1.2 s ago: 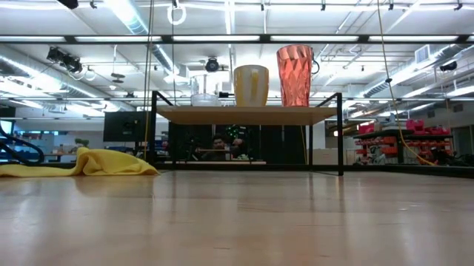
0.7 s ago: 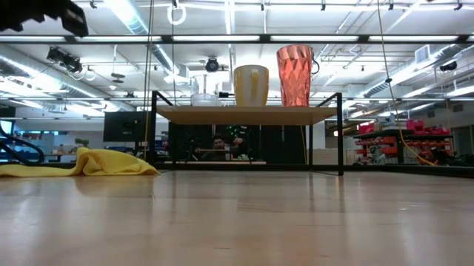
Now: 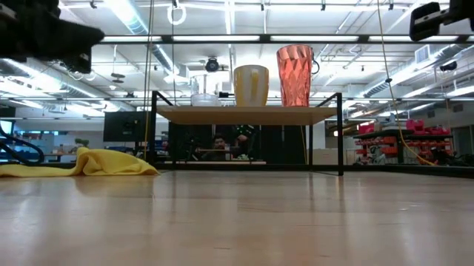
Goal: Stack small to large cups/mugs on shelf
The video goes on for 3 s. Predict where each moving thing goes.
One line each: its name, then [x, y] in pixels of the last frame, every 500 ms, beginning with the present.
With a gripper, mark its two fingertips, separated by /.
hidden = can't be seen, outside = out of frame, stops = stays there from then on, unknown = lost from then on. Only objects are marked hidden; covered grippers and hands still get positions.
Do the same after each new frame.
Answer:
robot's left gripper: [102, 29]/[99, 27] [101, 60]/[98, 59] stops

